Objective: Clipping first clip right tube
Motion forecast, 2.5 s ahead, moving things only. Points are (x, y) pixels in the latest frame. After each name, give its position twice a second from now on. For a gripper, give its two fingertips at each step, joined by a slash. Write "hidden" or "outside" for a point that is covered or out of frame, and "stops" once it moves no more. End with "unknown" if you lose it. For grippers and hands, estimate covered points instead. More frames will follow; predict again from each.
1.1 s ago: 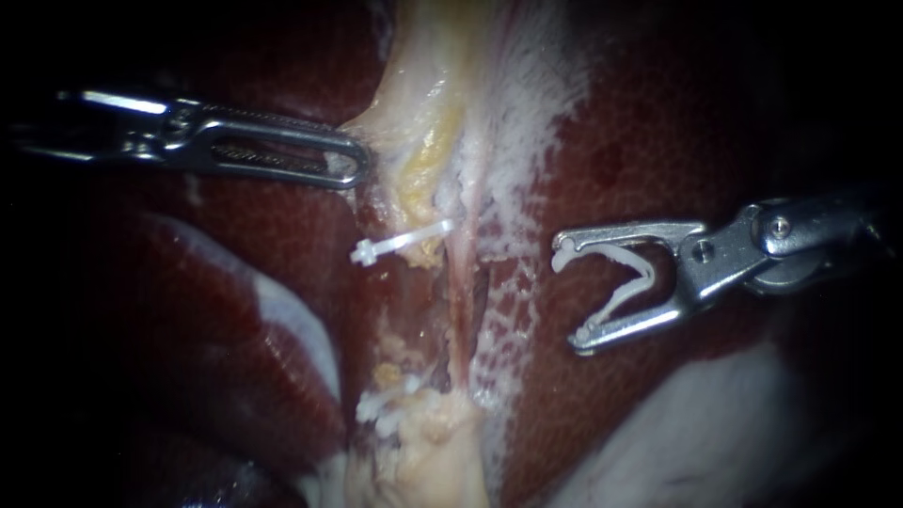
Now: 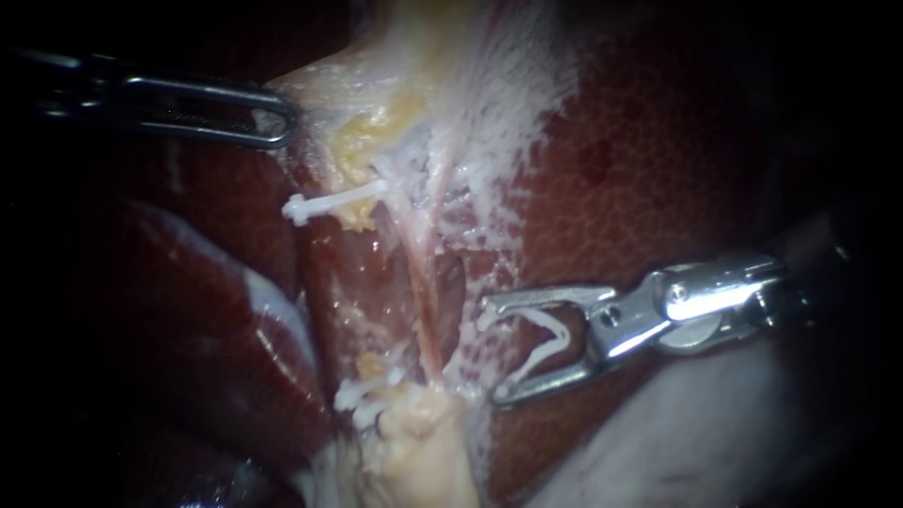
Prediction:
white V-shaped surgical clip: (528, 343) (497, 352) (467, 360) (446, 373) (440, 390) (433, 408)
right gripper: (484, 303)/(497, 399) (451, 314)/(465, 410) (418, 325)/(434, 421) (395, 341)/(412, 432) (388, 365)/(404, 444) (381, 390)/(397, 457)

